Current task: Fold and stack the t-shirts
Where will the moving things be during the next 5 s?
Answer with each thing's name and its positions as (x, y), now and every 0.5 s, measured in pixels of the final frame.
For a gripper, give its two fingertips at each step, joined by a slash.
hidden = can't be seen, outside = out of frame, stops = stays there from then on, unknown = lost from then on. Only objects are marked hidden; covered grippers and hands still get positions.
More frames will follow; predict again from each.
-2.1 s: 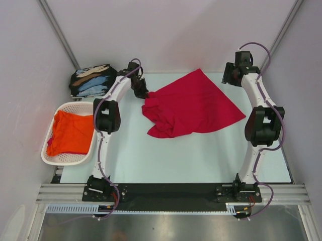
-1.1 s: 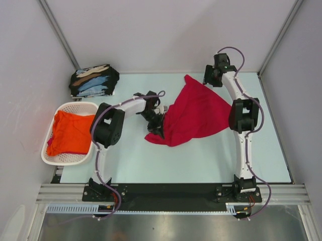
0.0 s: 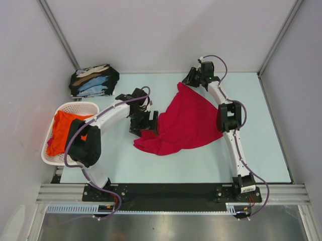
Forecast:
red t-shirt: (187, 123) (187, 123) (187, 123) (189, 125) (191, 125) (192, 125) (185, 114) (178, 101) (171, 89) (180, 124) (179, 138)
robot's left gripper: (142, 136)/(157, 135) (137, 125)/(153, 122) (137, 125)/(153, 122) (138, 125)/(153, 122) (139, 132)/(154, 129) (151, 133)/(151, 133) (150, 114)/(150, 114) (138, 77)/(138, 77) (92, 54)/(92, 54) (45, 85)/(45, 85) (128, 63)/(128, 63)
robot's right gripper: (182, 83)/(186, 84) (181, 84)/(186, 86) (180, 88)/(181, 88) (193, 94)/(193, 94) (220, 84)/(220, 84) (220, 84)/(220, 84) (223, 79)/(223, 79) (232, 69)/(232, 69) (269, 57)/(269, 57) (308, 97)/(308, 97) (259, 86)/(259, 86)

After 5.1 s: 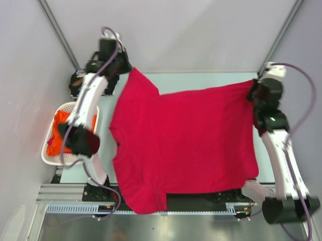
red t-shirt: (179, 140) (180, 128) (179, 117) (179, 120) (179, 123) (179, 127) stops
robot's left gripper: (131, 68)/(131, 68) (133, 82)/(133, 82) (134, 69)/(134, 69) (135, 82)/(135, 82) (132, 96)/(132, 96) (126, 117)/(135, 109) (127, 112)/(139, 102) (136, 113)/(148, 104) (137, 108)/(148, 102) (151, 107)/(163, 102) (157, 110)/(159, 109)
robot's right gripper: (255, 87)/(255, 87) (229, 84)/(229, 84) (231, 75)/(231, 75) (236, 83)/(236, 83) (237, 89)/(237, 89) (227, 98)/(233, 100) (227, 86)/(237, 90) (216, 92)/(225, 95) (211, 92)/(219, 95) (217, 92)/(225, 95) (220, 92)/(228, 96)

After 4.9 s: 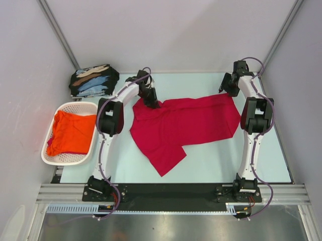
robot's left gripper: (159, 109)/(160, 109) (143, 113)/(156, 110) (142, 103)/(155, 99) (146, 99)/(146, 99) (143, 102)/(143, 102) (136, 100)/(136, 100) (131, 100)/(132, 99) (137, 92)/(148, 89) (150, 107)/(150, 107) (154, 115)/(154, 115) (157, 123)/(157, 123)
robot's right gripper: (220, 92)/(228, 96) (219, 93)/(227, 97) (218, 91)/(226, 94) (217, 91)/(225, 94) (215, 90)/(221, 92) (213, 92)/(219, 93) (216, 92)/(222, 94) (217, 92)/(222, 94) stops

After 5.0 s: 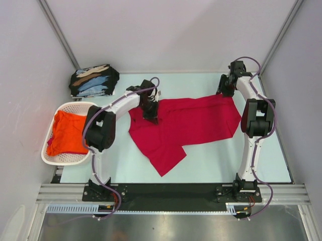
robot's left gripper: (157, 123)/(157, 123) (159, 108)/(160, 107) (158, 109)/(166, 108) (151, 111)/(159, 110) (144, 119)/(156, 118) (142, 126)/(155, 125) (143, 125)/(155, 124) (143, 125)/(155, 124) (143, 125)/(155, 124) (146, 135)/(161, 136) (134, 151)/(150, 148)
robot's right gripper: (217, 94)/(223, 96) (220, 95)/(223, 95) (230, 100)/(230, 100) (234, 106)/(234, 106) (232, 114)/(235, 115) (222, 129)/(229, 129) (229, 126)/(235, 126) (233, 127)/(233, 127) (246, 126)/(246, 126) (246, 133)/(248, 133) (253, 132)/(260, 138)

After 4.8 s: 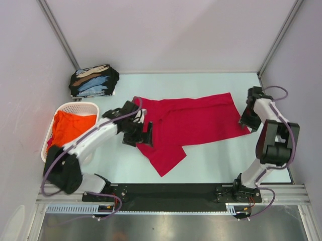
red t-shirt: (181, 126) (181, 126) (181, 126) (181, 126) (181, 126) (181, 126) (181, 126) (180, 125) (179, 119) (179, 114) (179, 113)
robot's left gripper: (136, 145)/(152, 146) (141, 157)/(155, 152) (145, 156)/(159, 149) (146, 156)/(161, 150) (143, 159)/(158, 155) (155, 173)/(171, 172) (166, 177)/(166, 177) (155, 167)/(155, 167) (145, 137)/(145, 137) (142, 112)/(142, 112) (135, 105)/(135, 105)
robot's right gripper: (244, 129)/(252, 132) (249, 138)/(253, 146) (246, 131)/(250, 138) (248, 131)/(248, 132) (247, 130)/(247, 130) (246, 127)/(246, 127) (246, 125)/(246, 125) (246, 120)/(246, 120) (244, 109)/(244, 109) (233, 103)/(233, 103) (231, 105)/(231, 105)

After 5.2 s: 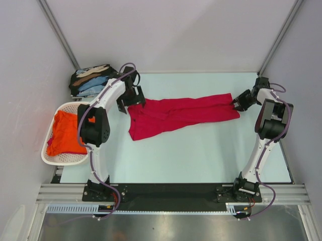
robot's left gripper: (127, 113)/(142, 108) (141, 113)/(141, 113) (158, 128)/(158, 128) (161, 113)/(161, 113) (156, 108)/(156, 108) (140, 104)/(154, 99) (135, 124)/(150, 120) (142, 129)/(142, 129) (133, 131)/(144, 129) (125, 127)/(140, 125) (143, 114)/(143, 114)
robot's right gripper: (231, 105)/(233, 109) (234, 103)/(237, 106) (236, 102)/(236, 102) (238, 103)/(238, 103) (238, 104)/(238, 104) (237, 105)/(242, 111) (232, 109)/(238, 114) (232, 107)/(237, 113) (232, 105)/(238, 110) (232, 102)/(237, 107) (222, 92)/(222, 92)

